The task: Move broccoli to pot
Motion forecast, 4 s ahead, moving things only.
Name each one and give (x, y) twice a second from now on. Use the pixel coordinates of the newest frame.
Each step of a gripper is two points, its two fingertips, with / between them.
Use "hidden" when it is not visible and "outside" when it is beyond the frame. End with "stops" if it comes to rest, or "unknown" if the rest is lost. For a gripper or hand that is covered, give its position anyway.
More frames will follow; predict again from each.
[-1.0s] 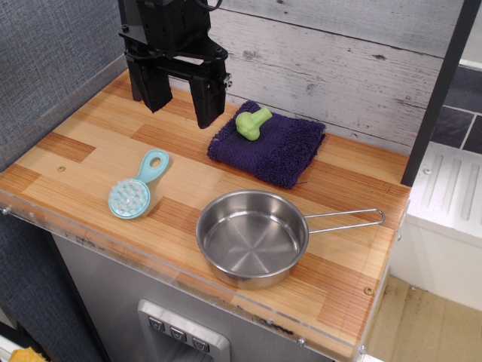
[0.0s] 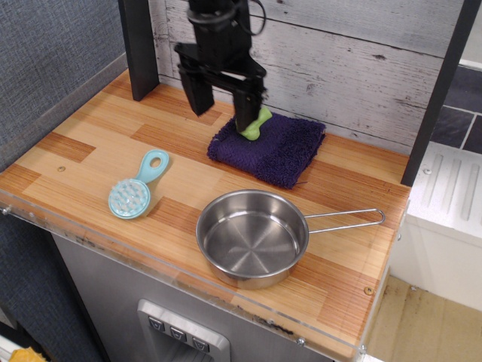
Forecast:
green toy broccoli: (252, 123) (252, 123) (255, 122) (249, 128) (244, 167) (252, 216) (267, 233) (272, 237) (271, 237)
black robot gripper: (203, 112)/(246, 129) (225, 122)/(264, 137) (239, 128)/(264, 138) (233, 135)/(261, 147) (226, 172)/(255, 189) (229, 214)/(262, 238) (226, 189)/(265, 219) (199, 137)/(243, 162) (172, 105)/(217, 121)

